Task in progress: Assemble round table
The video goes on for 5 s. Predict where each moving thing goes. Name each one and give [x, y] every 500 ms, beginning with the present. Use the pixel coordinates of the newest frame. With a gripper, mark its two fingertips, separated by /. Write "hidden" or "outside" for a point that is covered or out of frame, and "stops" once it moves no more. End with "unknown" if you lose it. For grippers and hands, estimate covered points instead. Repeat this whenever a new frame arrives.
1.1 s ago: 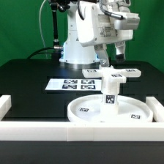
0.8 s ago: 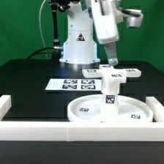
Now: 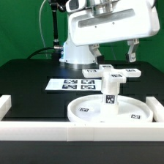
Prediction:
gripper: [105, 63]/[128, 61] [102, 64]/[131, 62] [100, 65]/[130, 61] [103, 66]/[128, 62] [105, 69]/[123, 63] [105, 73]/[120, 67] [102, 77]/[118, 70] [105, 75]/[116, 71] [103, 75]/[118, 71] [103, 74]/[122, 72] [99, 69]/[127, 68]

